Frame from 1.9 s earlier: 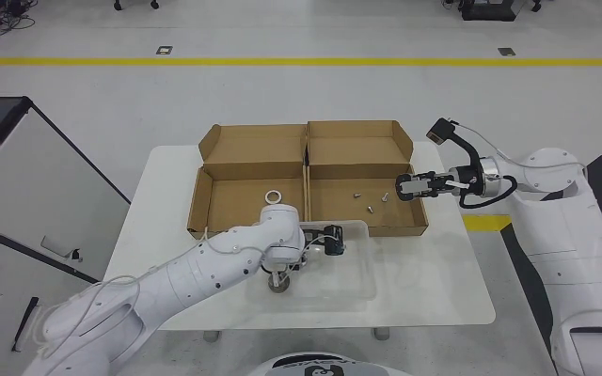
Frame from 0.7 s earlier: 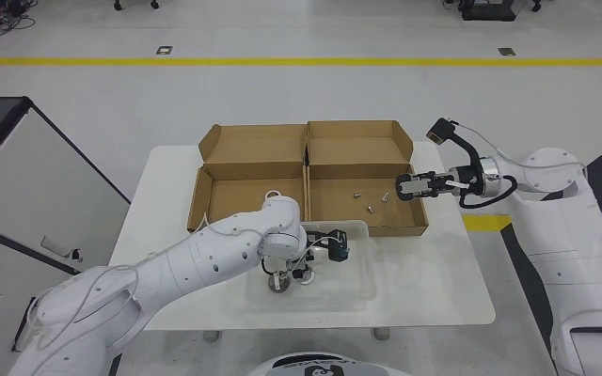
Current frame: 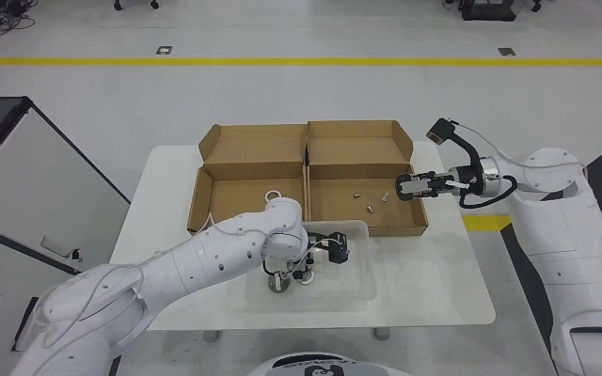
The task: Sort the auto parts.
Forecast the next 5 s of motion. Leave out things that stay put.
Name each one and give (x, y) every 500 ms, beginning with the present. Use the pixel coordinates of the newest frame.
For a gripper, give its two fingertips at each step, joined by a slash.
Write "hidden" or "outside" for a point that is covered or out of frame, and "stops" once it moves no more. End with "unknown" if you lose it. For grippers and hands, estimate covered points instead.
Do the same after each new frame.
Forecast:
white ring: (305, 275) (309, 273) (314, 265) (316, 255) (315, 244) (309, 231) (276, 177) (222, 148) (165, 135) (243, 160) (234, 156)
robot's left gripper: (303, 259)/(303, 279) (308, 265)/(308, 266) (317, 258)/(317, 259) (314, 246)/(314, 247) (317, 234)/(318, 235) (317, 221)/(316, 222) (289, 166)/(288, 167) (244, 135)/(242, 136) (195, 119)/(192, 120) (261, 147)/(259, 148) (239, 151)/(237, 153)

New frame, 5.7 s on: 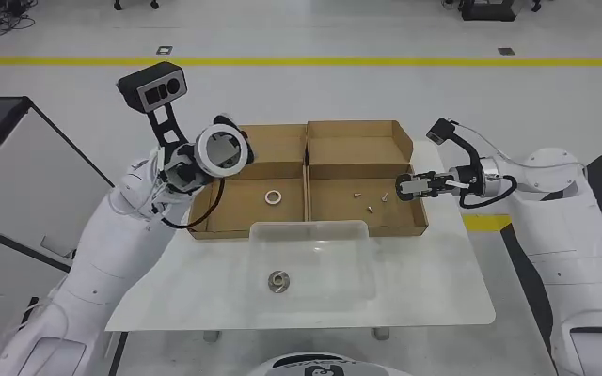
white ring: (222, 150) (206, 142) (193, 135) (208, 135) (239, 124) (245, 124) (244, 129) (240, 131) (238, 137) (240, 159) (245, 176)
robot's left gripper: (242, 136)/(241, 137) (217, 122)/(215, 123) (217, 120)/(215, 121) (231, 120)/(230, 121) (249, 116)/(248, 116) (252, 115)/(252, 115) (243, 127)/(244, 127) (239, 118)/(240, 118) (232, 135)/(232, 135) (236, 158)/(237, 159) (244, 180)/(245, 180)

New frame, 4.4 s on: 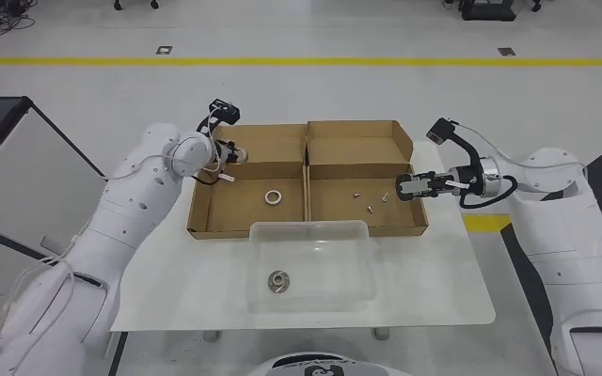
white ring: (239, 156) (244, 173) (249, 190) (249, 194) (251, 197) stops
robot's left gripper: (233, 153)/(234, 153) (244, 176)/(245, 176) (245, 187)/(246, 187) (244, 190)/(245, 191) (239, 188)/(252, 198) (230, 167)/(266, 190) (229, 161)/(262, 193) (239, 182)/(268, 218) (246, 186)/(273, 225) (265, 212)/(286, 265) (276, 228)/(285, 286)

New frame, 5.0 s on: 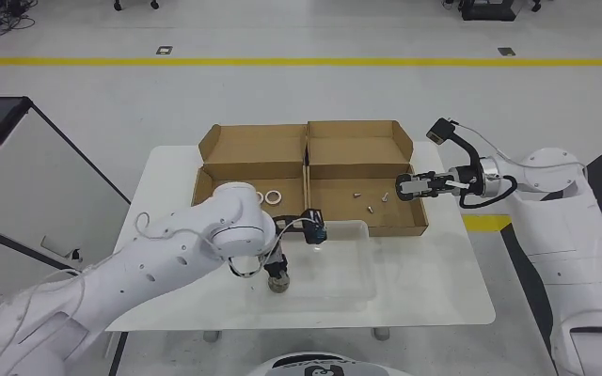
round metal flange: (278, 281) (278, 281) (278, 281) (278, 281) (278, 281) (279, 280) (280, 279) (282, 278) (282, 277) (282, 276) (287, 269)
robot's left gripper: (276, 228)/(285, 286) (277, 234)/(277, 292) (279, 244)/(278, 296) (280, 259)/(280, 293) (279, 265)/(279, 294) (277, 266)/(277, 291) (284, 263)/(283, 286) (282, 266)/(282, 290) (282, 266)/(282, 289) (282, 272)/(282, 280) (288, 264)/(288, 272)

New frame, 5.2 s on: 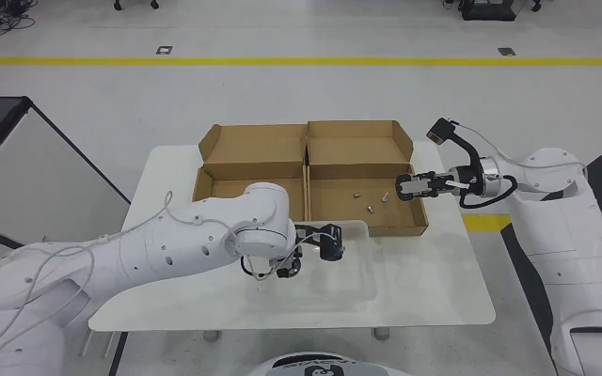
round metal flange: (290, 266) (287, 262) (292, 233) (283, 221) (284, 217) (272, 192) (207, 123) (120, 92) (115, 95) (182, 134) (99, 131)
robot's left gripper: (290, 260)/(289, 268) (287, 255)/(287, 264) (292, 227)/(293, 235) (282, 212)/(282, 221) (285, 210)/(283, 219) (274, 173)/(272, 183) (216, 120)/(206, 129) (124, 80)/(103, 89) (126, 87)/(105, 94) (204, 129)/(192, 139) (69, 97)/(39, 105)

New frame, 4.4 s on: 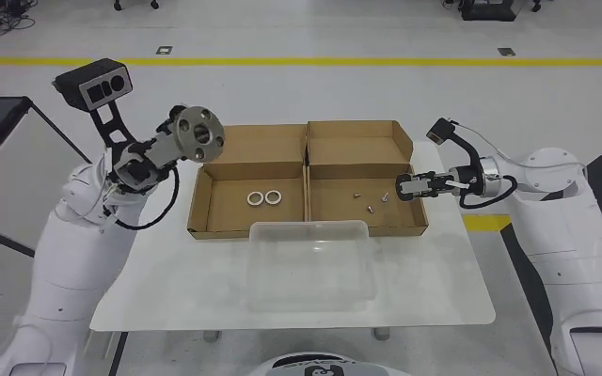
round metal flange: (198, 134) (116, 132) (33, 129) (68, 131) (102, 134) (130, 136) (140, 135) (185, 126) (213, 113) (230, 117) (232, 128)
robot's left gripper: (202, 125)/(190, 134) (111, 103)/(85, 112) (46, 119)/(17, 127) (157, 121)/(139, 129) (157, 124)/(138, 132) (140, 129)/(119, 136) (140, 129)/(119, 136) (193, 126)/(182, 129) (219, 104)/(215, 106) (230, 115)/(231, 116) (228, 120)/(230, 121)

